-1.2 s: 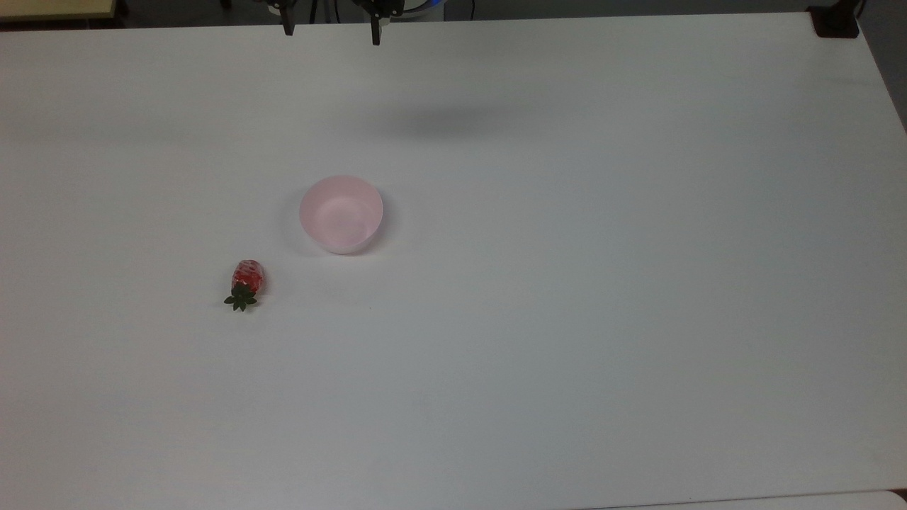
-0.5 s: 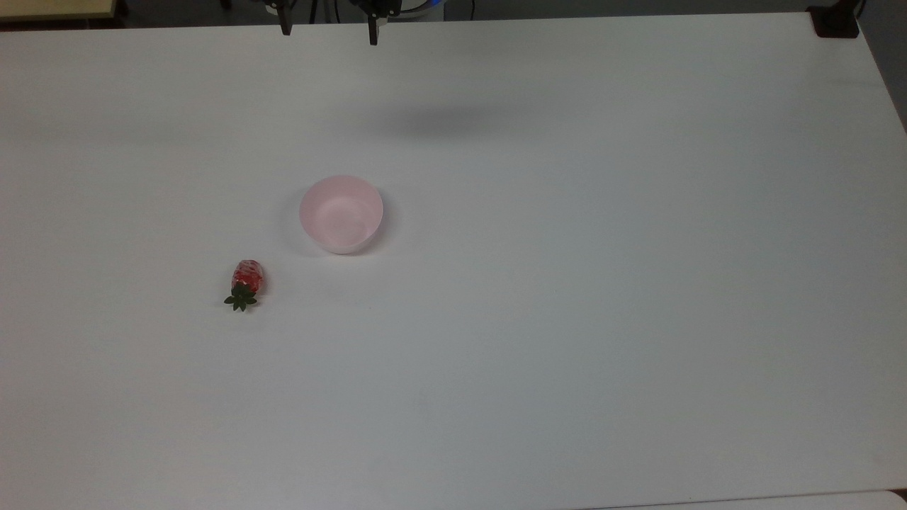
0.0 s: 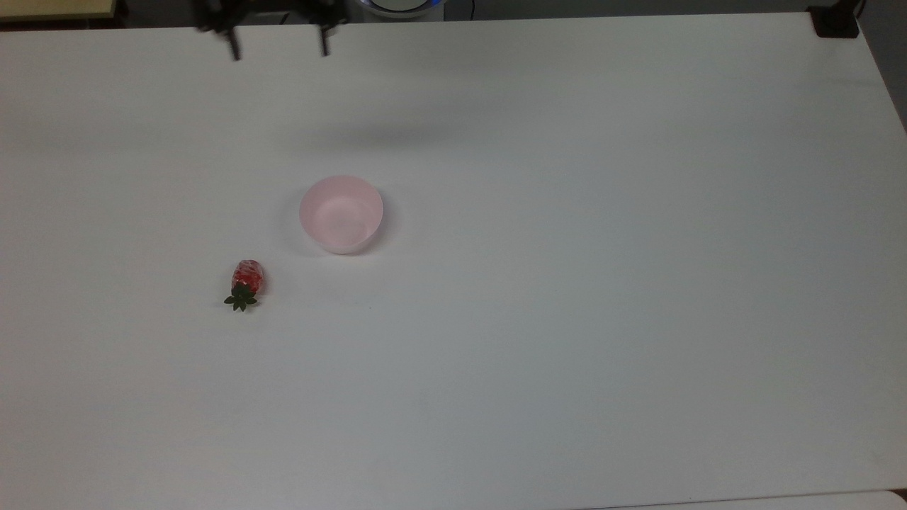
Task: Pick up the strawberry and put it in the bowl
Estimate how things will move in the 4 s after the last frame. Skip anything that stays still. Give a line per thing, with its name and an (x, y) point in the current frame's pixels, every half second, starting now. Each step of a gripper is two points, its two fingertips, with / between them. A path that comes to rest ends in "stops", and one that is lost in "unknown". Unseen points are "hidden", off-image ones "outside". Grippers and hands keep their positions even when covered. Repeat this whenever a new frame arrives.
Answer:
red strawberry with green leaves: (247, 283) (247, 283) (247, 283) (248, 284) (261, 251) (291, 188) (332, 206) (339, 219) (337, 217)
gripper: (237, 53)/(317, 47) (151, 186)/(226, 187) (181, 257)/(250, 257) (225, 286)/(284, 287) (240, 287)/(268, 288) (288, 182)/(317, 181) (321, 207)/(348, 207) (304, 186)/(365, 195) outside/(366, 9)

